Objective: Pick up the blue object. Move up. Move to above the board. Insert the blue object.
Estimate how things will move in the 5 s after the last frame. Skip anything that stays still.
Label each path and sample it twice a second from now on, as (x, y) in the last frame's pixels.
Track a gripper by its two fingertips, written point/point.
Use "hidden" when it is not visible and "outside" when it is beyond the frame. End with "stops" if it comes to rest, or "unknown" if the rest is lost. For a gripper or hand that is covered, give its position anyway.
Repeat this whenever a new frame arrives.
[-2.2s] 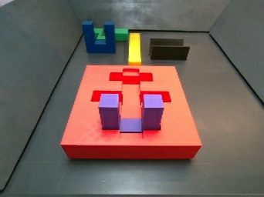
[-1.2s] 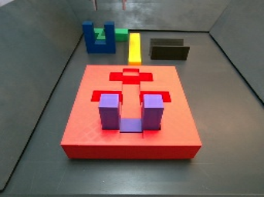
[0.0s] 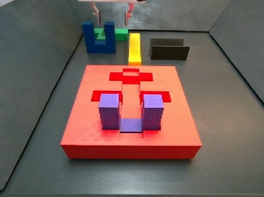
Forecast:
blue U-shaped block: (99, 38) (99, 38) (100, 37) (100, 37) (99, 37) (98, 36) (96, 19) hidden hidden hidden hidden
gripper: (125, 23)/(100, 23) (124, 32)/(99, 31) (123, 35)/(99, 34) (116, 35)/(105, 35) (116, 35)/(105, 34) (114, 34)/(103, 34) (113, 21)/(102, 21) outside outside outside outside

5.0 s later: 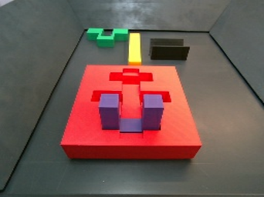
blue U-shaped block: hidden hidden (138, 17) (143, 37) (145, 48) (137, 52) (136, 54) (136, 56) (134, 55) (132, 58) (132, 62)
gripper: outside outside (165, 4)/(145, 3) (172, 36)/(154, 35) (170, 46)/(153, 45) (163, 51)/(146, 50) (151, 52)/(134, 52) (160, 51)/(143, 52) (159, 51)/(142, 52) (157, 54)/(140, 54) (156, 54)/(139, 54)

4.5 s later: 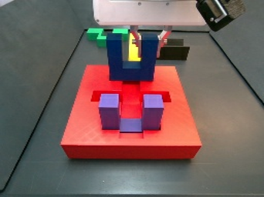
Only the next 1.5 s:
blue U-shaped block: (132, 58) (132, 62) (132, 66) (132, 69)
gripper: (157, 54)/(140, 54) (156, 54)/(139, 54) (154, 60)/(138, 60) (155, 71)/(140, 71)

